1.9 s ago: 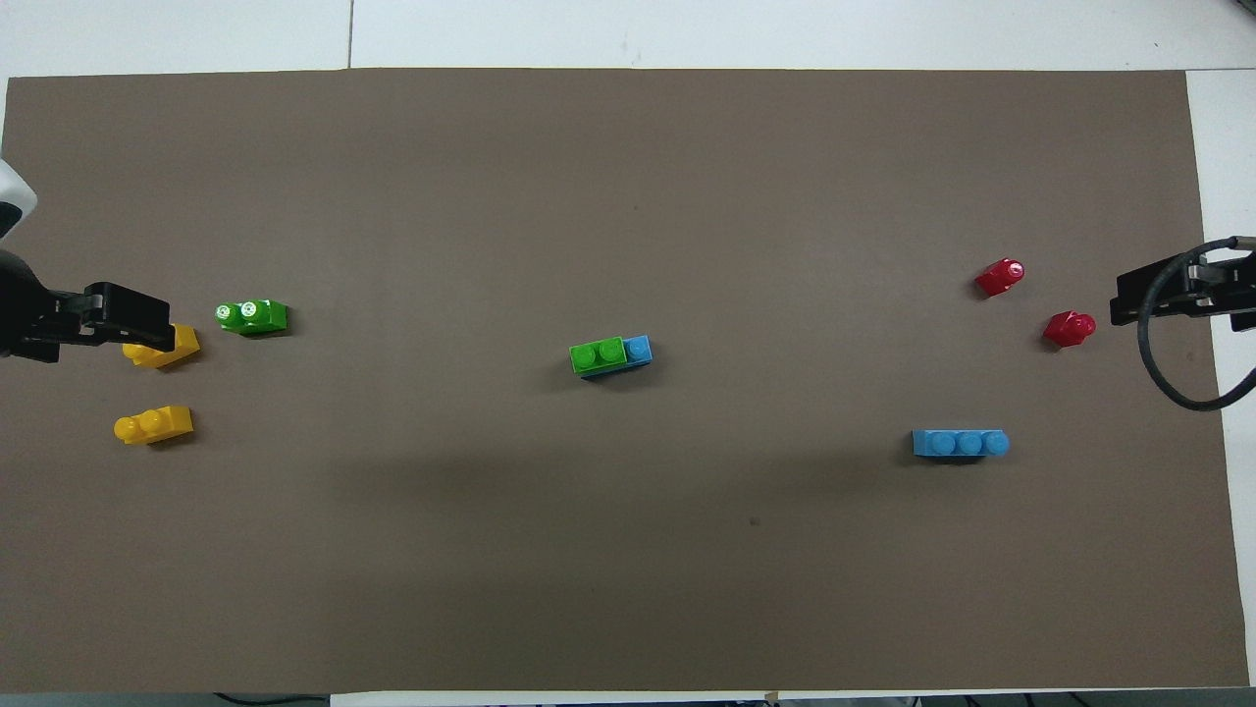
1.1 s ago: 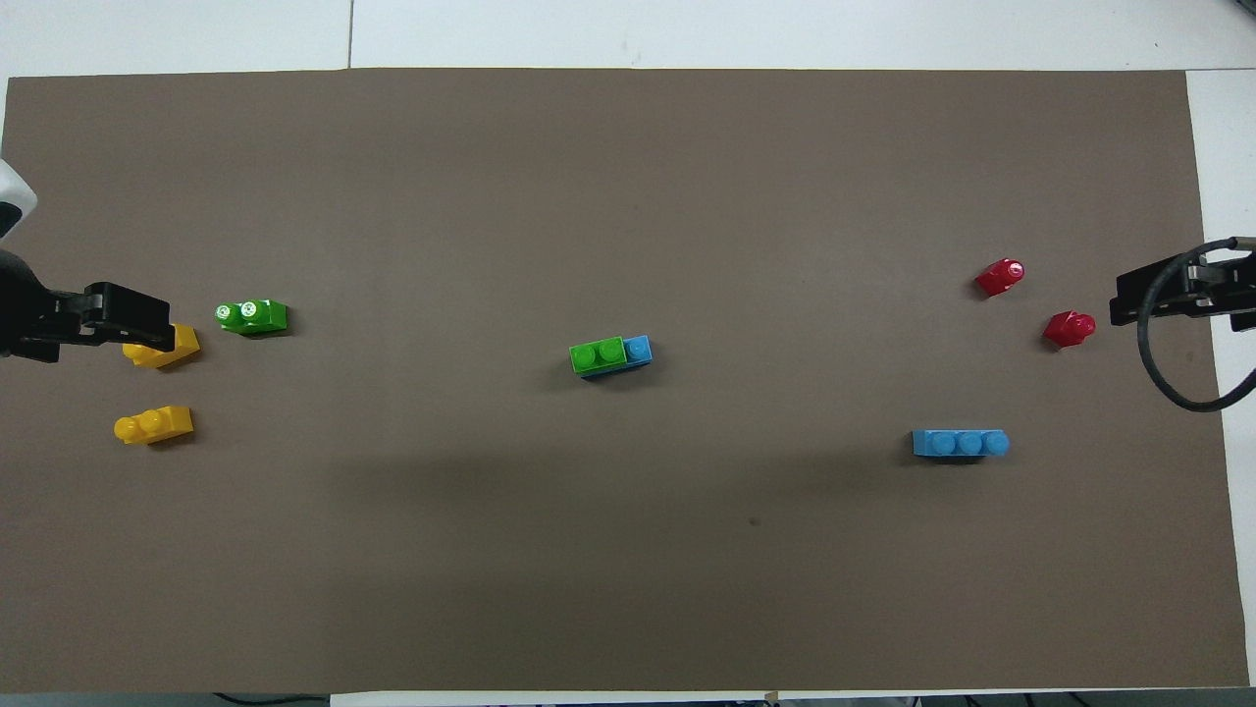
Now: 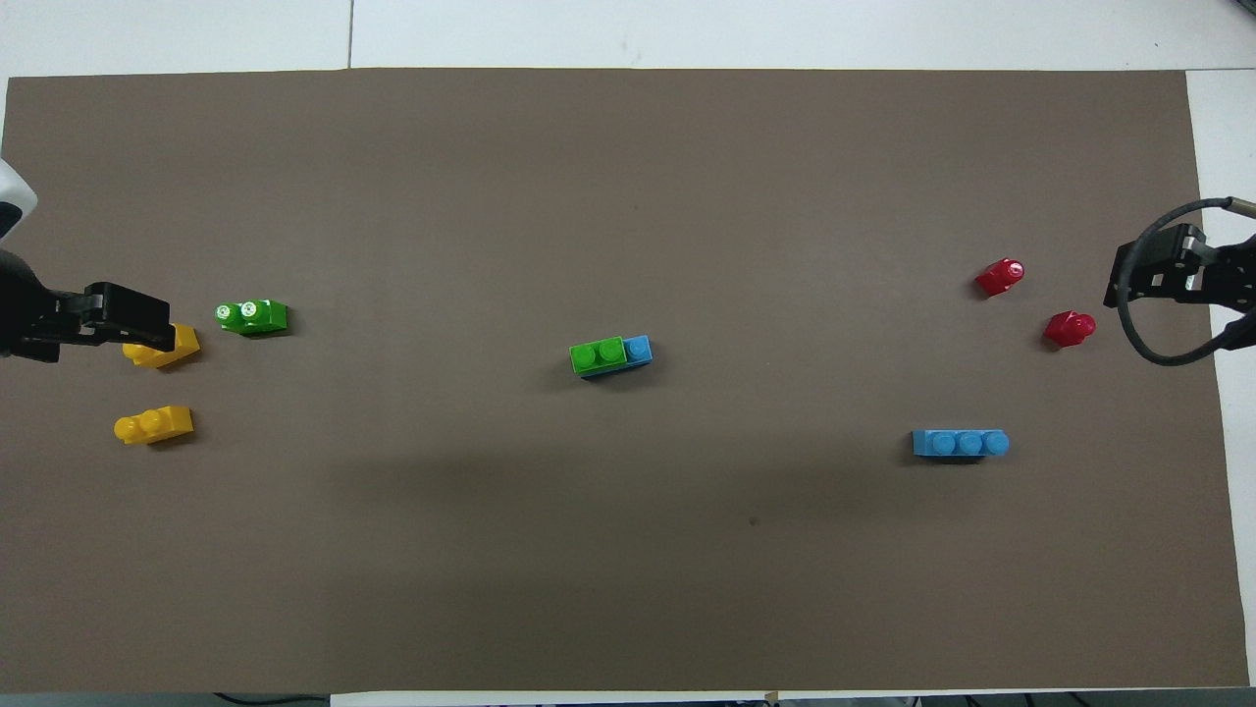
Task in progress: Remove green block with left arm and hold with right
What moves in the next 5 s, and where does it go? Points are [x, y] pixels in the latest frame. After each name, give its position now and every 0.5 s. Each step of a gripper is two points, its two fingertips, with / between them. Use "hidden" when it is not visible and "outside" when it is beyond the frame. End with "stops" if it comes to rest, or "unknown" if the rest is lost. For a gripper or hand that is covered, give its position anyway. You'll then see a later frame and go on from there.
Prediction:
robot's right gripper: [1223, 338]/[1114, 295] [1153, 366]/[1074, 286] [1064, 379]/[1017, 283] [979, 355]/[953, 260] [901, 347]/[880, 257] [851, 357]/[833, 273] [805, 372]/[788, 292] [772, 362]/[757, 282] [741, 355]/[728, 277] [715, 352]/[704, 275] [685, 358]/[675, 285]

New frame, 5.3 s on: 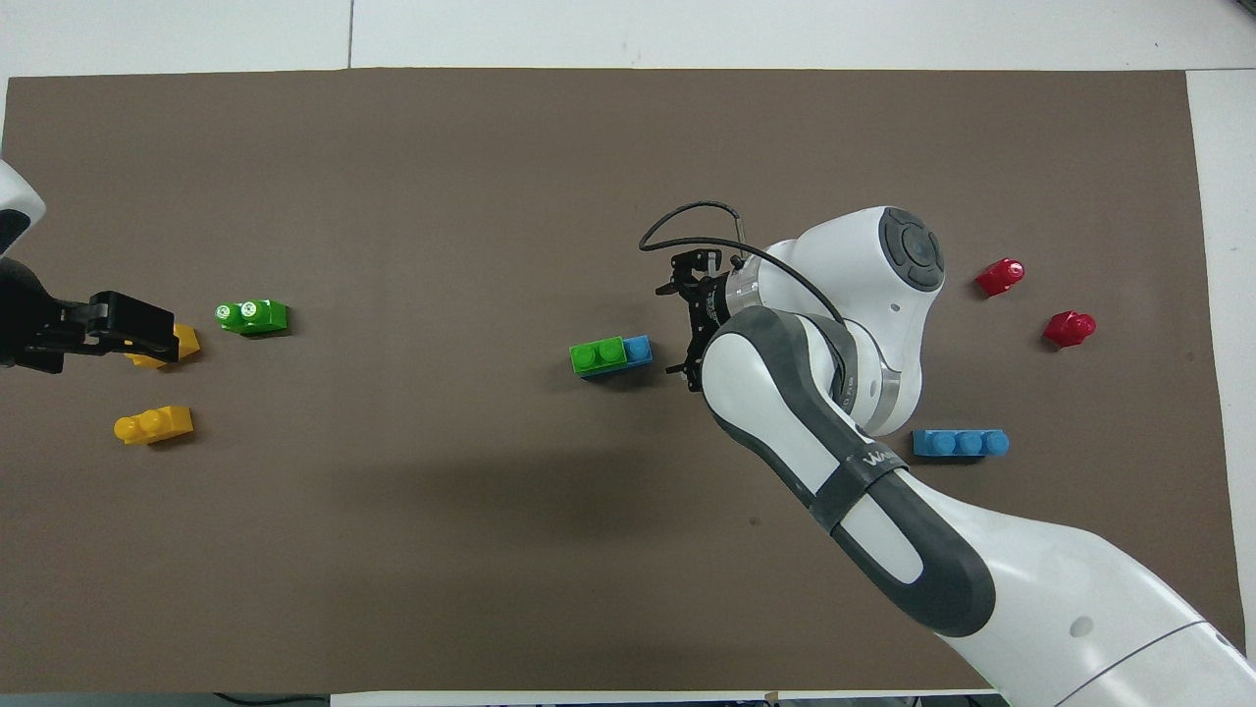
green block: [599, 355] [599, 355] [599, 355] [599, 355] [599, 355] [597, 347] [597, 344] [597, 344] [597, 344] [590, 336] [516, 347]
robot's left gripper: [166, 348]/[56, 359] [245, 338]/[144, 373] [351, 306]/[276, 385] [470, 280]/[453, 367] [484, 281]/[506, 354] [566, 322]/[587, 394] [581, 326]/[605, 393] [587, 317]/[611, 383] [594, 328]/[607, 363] [594, 328]/[603, 356] [516, 326]/[519, 357]
robot's right gripper: [673, 366]/[663, 295] [662, 369]/[652, 299] [646, 374]/[639, 305] [632, 378]/[625, 312] [638, 381]/[632, 315] [632, 357]/[631, 331] stops

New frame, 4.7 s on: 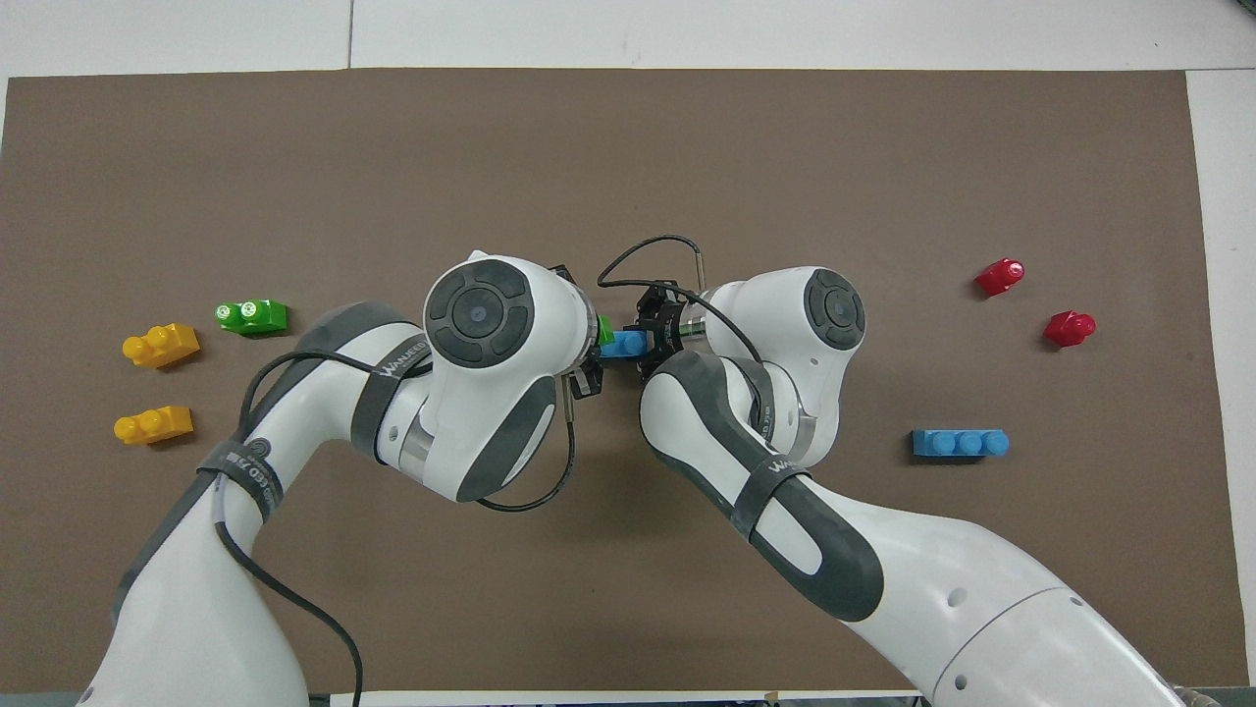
green block: [587, 332] [483, 353] [372, 396] [290, 410] [241, 415] [260, 426] stops
long blue block: [612, 346] [614, 328] [739, 267] [848, 303] [921, 350] [925, 359] stops
robot's left gripper: [582, 320]/[590, 347] [476, 339]/[474, 370] [395, 381]/[373, 404] [239, 410]/[210, 422] [256, 413]/[229, 418] [274, 429]/[248, 432] [277, 430]/[249, 434] [274, 402]/[203, 411] [221, 360]/[139, 372] [171, 341]/[77, 353] [182, 310]/[85, 318]
robot's right gripper: [633, 356]/[631, 331] [639, 339]/[638, 314] [744, 277]/[744, 250] [905, 314]/[900, 288] [937, 360]/[932, 335] [934, 373]/[929, 348] [945, 372]/[941, 347] [959, 373]/[946, 311] [1023, 326]/[1006, 248] [1113, 290]/[1062, 212] [1195, 287]/[1098, 255]

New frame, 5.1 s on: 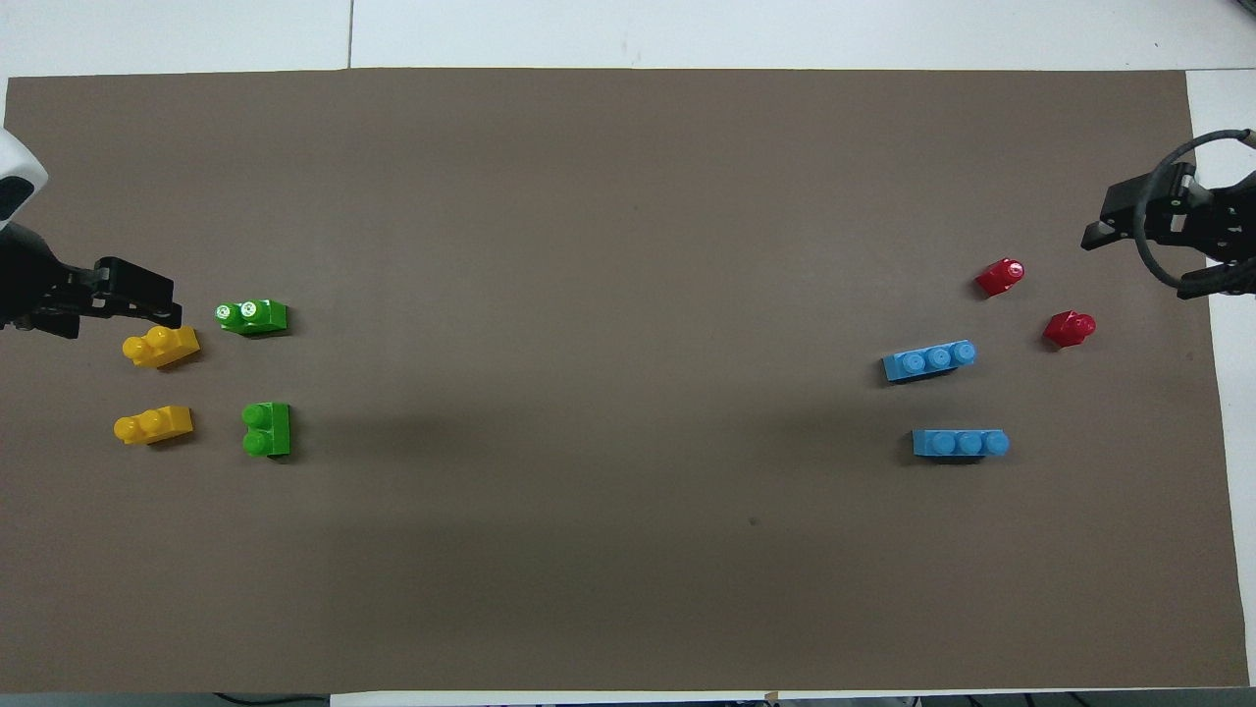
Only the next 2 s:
robot's left gripper: [191, 307]/[94, 315] [197, 343]/[99, 349] [221, 337]/[125, 347] [218, 337]/[122, 348] [210, 339]/[114, 351]
robot's right gripper: [1205, 288]/[1104, 265] [1230, 280]/[1124, 281] [1238, 280]/[1130, 281] stops

